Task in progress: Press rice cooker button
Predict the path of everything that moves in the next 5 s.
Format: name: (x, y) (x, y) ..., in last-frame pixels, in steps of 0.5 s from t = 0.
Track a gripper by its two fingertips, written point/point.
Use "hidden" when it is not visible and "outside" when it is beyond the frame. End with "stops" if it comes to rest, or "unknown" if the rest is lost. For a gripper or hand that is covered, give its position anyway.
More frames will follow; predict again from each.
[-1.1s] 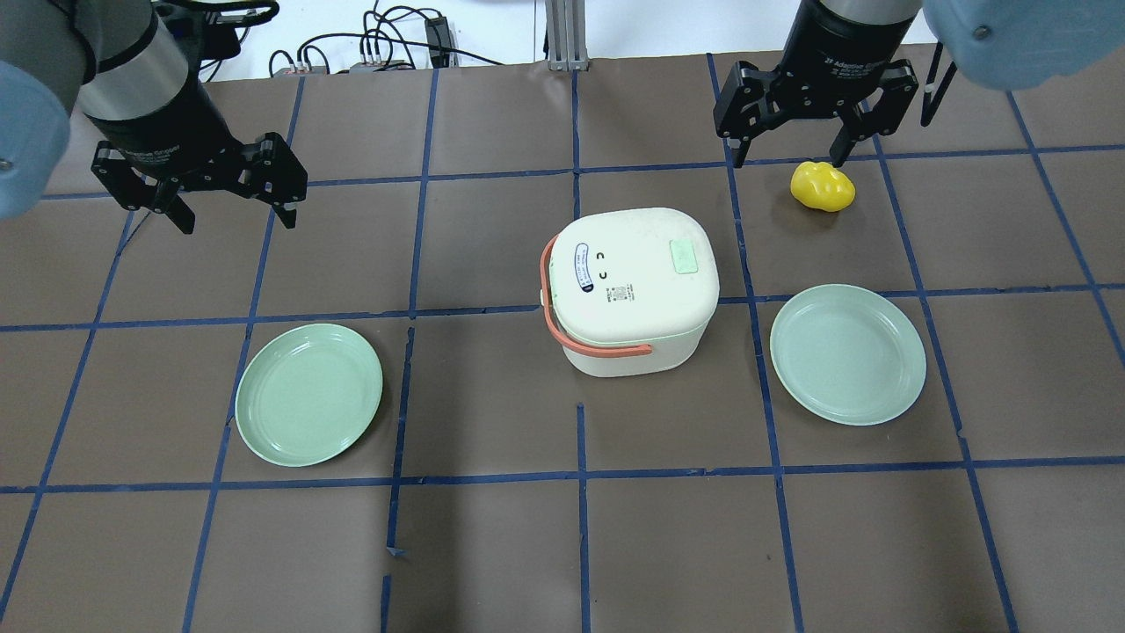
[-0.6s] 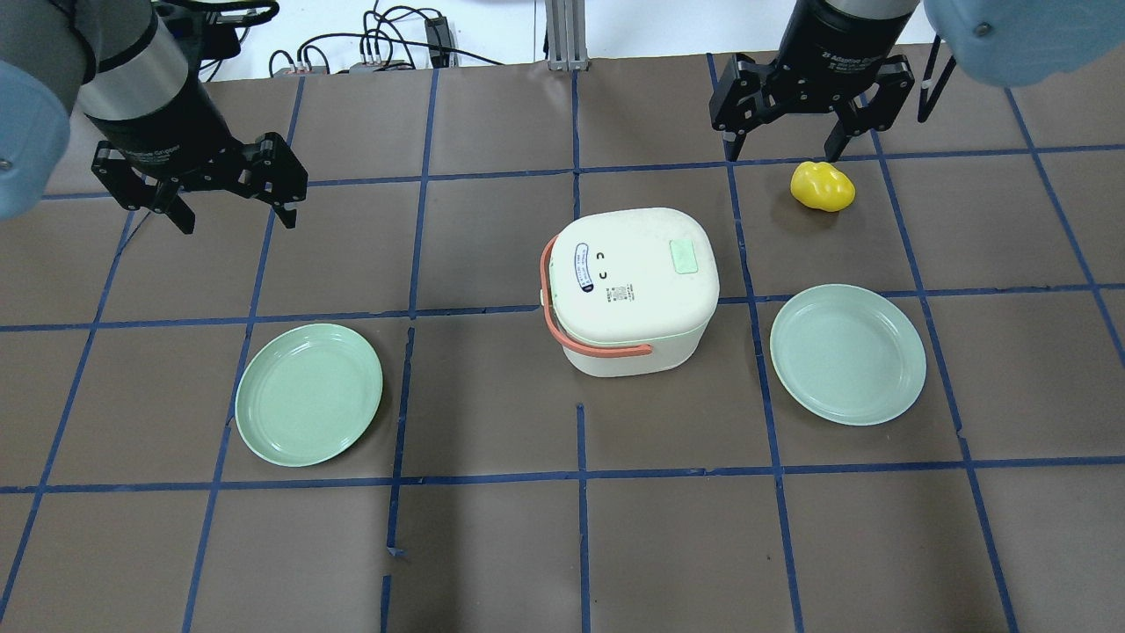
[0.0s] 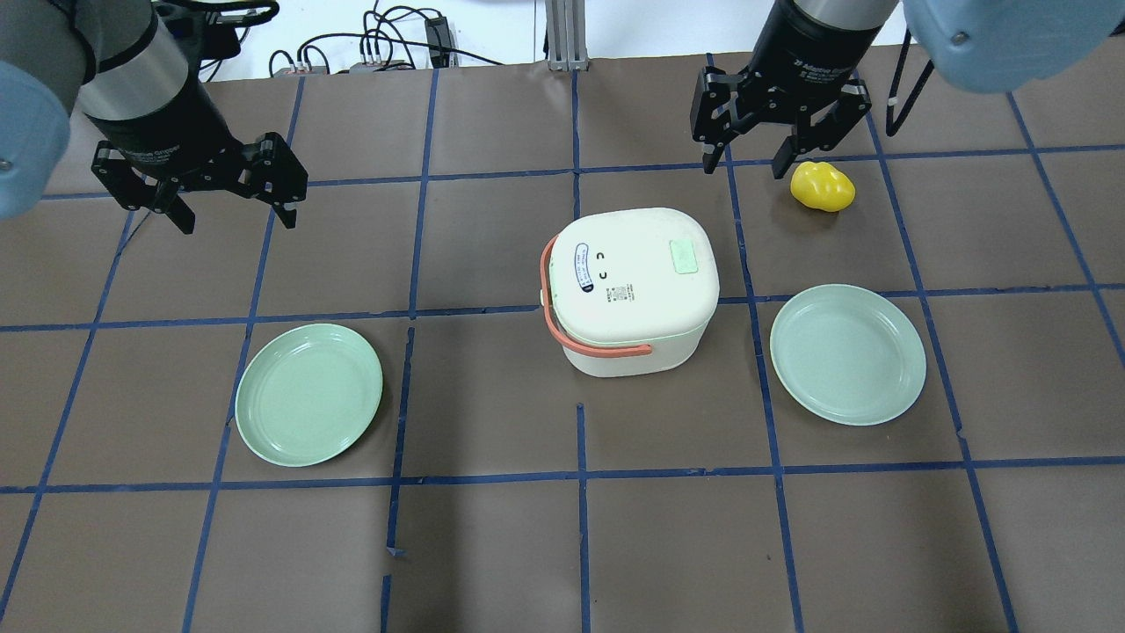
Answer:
robot's right gripper: (709, 163)/(784, 168) (711, 187)/(720, 188) (691, 202)/(692, 202) (685, 217)/(685, 217) (689, 239)/(690, 239) stops

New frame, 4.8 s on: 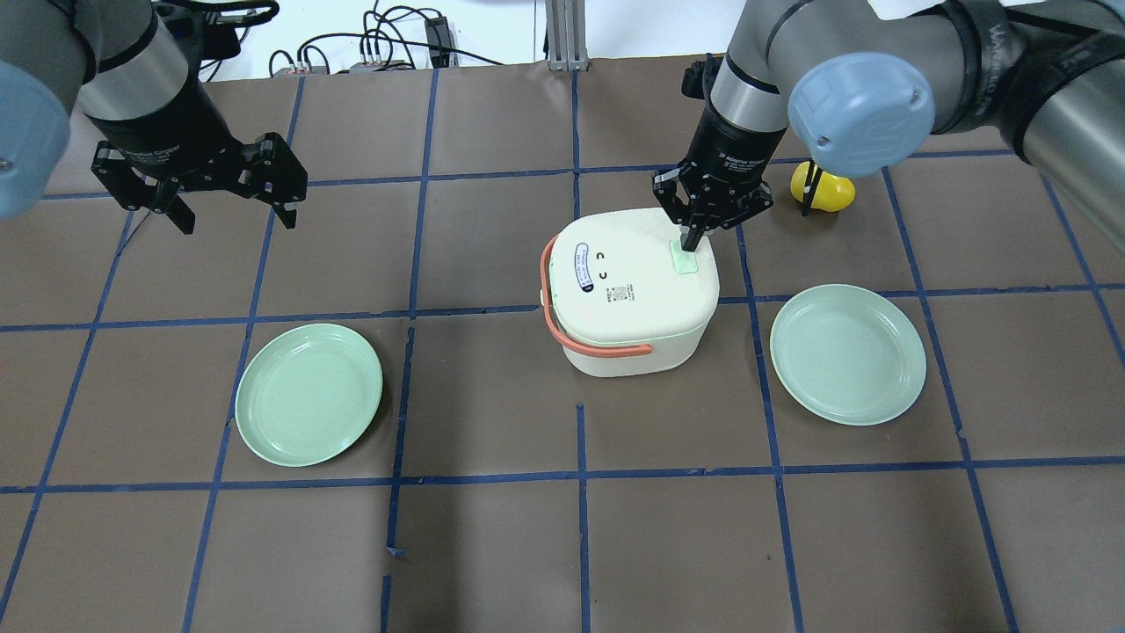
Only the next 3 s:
robot's right gripper: (687, 243)/(690, 243) (687, 248)/(690, 249) (689, 247)/(692, 247) (694, 192)/(710, 194) (745, 111)/(818, 111) (773, 127)/(862, 124) (788, 167)/(881, 161)

